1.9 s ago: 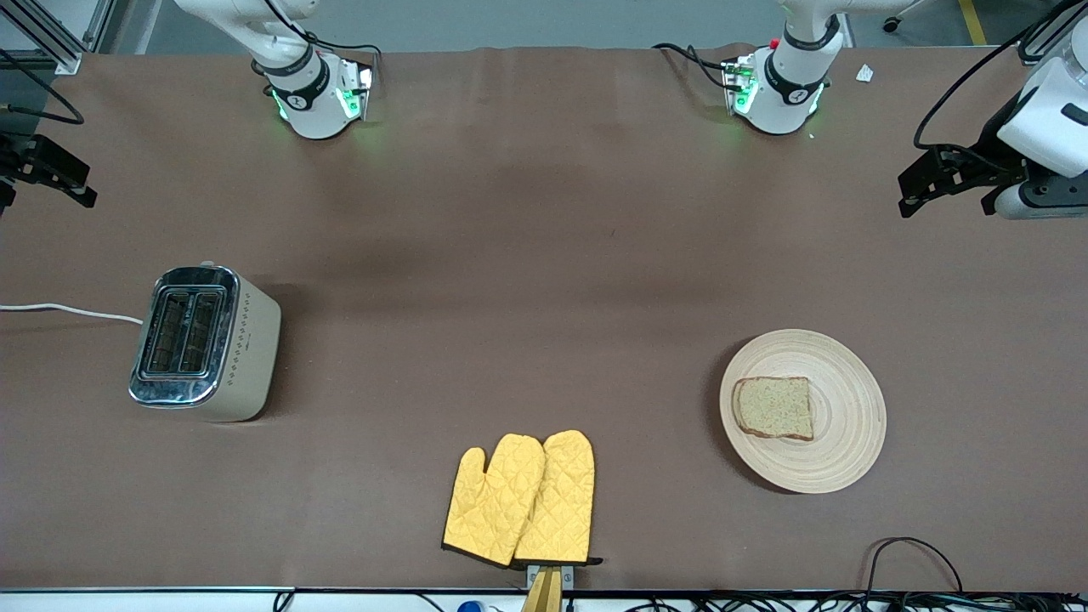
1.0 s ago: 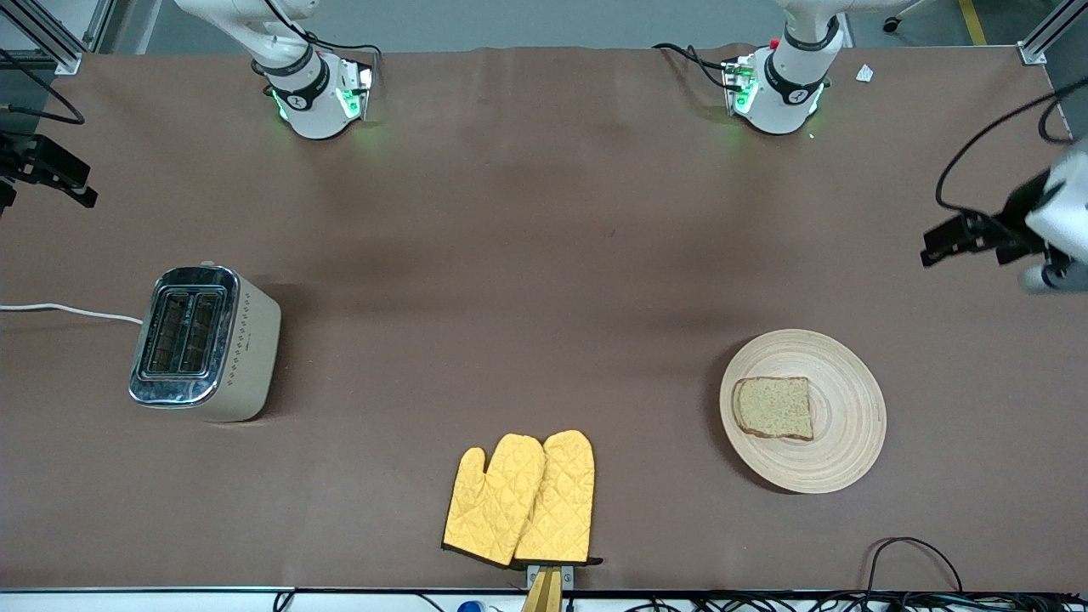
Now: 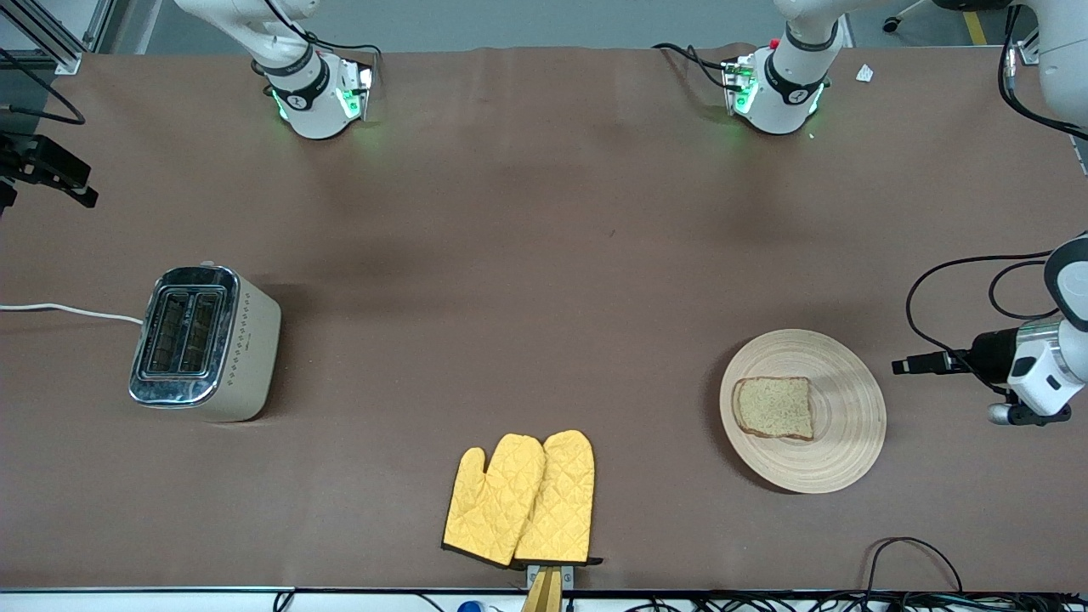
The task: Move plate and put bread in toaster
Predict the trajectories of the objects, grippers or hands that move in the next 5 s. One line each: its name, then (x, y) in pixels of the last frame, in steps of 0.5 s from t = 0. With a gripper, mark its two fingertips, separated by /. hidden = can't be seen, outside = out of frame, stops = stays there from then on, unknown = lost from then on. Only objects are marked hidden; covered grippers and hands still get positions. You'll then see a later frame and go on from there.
round wooden plate: (802, 411) (802, 411) (802, 411) (801, 412) (766, 415) (726, 416) (620, 385) (543, 357) (515, 342) (507, 339) (507, 338)
slice of bread: (773, 408) (773, 408) (773, 408) (772, 408) (737, 413) (695, 416) (593, 381) (519, 351) (493, 338) stops
robot's left gripper: (895, 369)/(932, 367) (904, 390)/(923, 386) (878, 400)/(891, 397) (867, 405)/(874, 402) (864, 406)/(866, 405) (795, 405)/(797, 406) (691, 383)/(693, 385) (606, 359)/(608, 361) (581, 343)/(584, 345) (571, 342)/(579, 346) (651, 396)/(675, 402)
robot's right gripper: (15, 200)/(91, 201) (15, 200)/(91, 201) (16, 200)/(91, 201) (16, 200)/(92, 201) (16, 200)/(92, 201) (16, 200)/(92, 201) (16, 200)/(92, 201) (13, 199)/(89, 201) (11, 199)/(88, 201) (15, 202)/(92, 201) (46, 214)/(119, 209)

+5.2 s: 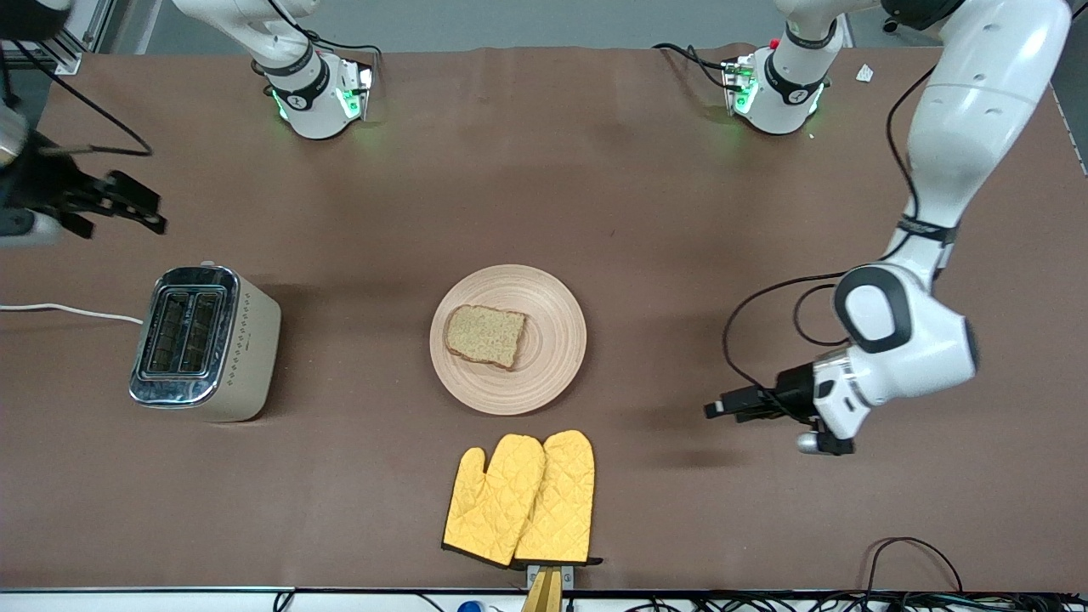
slice of bread: (486, 337) (486, 337) (486, 337) (486, 337) (485, 337) (485, 338) (460, 345) (399, 349) (276, 337) (179, 323) (155, 323)
robot's left gripper: (706, 413)/(734, 417) (761, 392)/(804, 390) (824, 338)/(886, 334) (880, 304)/(950, 296) (918, 255)/(997, 247) (942, 212)/(1020, 205) (932, 210)/(1008, 204) (930, 210)/(1006, 205) (939, 211)/(1017, 209) (948, 212)/(1028, 210) (948, 213)/(1028, 211)
robot's right gripper: (97, 232)/(164, 229) (287, 275)/(345, 281) (400, 318)/(449, 323) (433, 324)/(474, 330) (445, 327)/(470, 330) (451, 330)/(457, 332) (447, 329)/(450, 330) (359, 326)/(363, 326) (237, 315)/(242, 315) (134, 318)/(140, 318) (123, 329)/(128, 329)

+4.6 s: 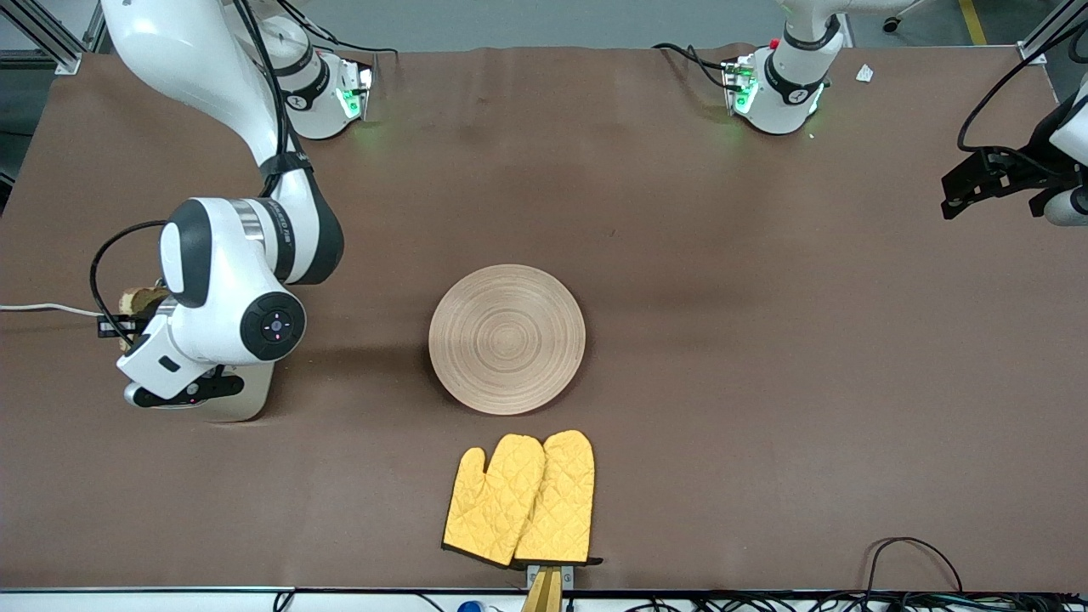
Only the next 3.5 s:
slice of bread: (151, 320) (157, 324) (163, 329) (169, 333) (182, 336) (195, 338) stops
robot's right gripper: (125, 323)/(131, 323) (125, 328)/(129, 328) (131, 325)/(135, 325) (145, 326)/(150, 327) (149, 315)/(193, 324) (127, 286)/(195, 296) (102, 255)/(166, 263) (82, 213)/(146, 219)

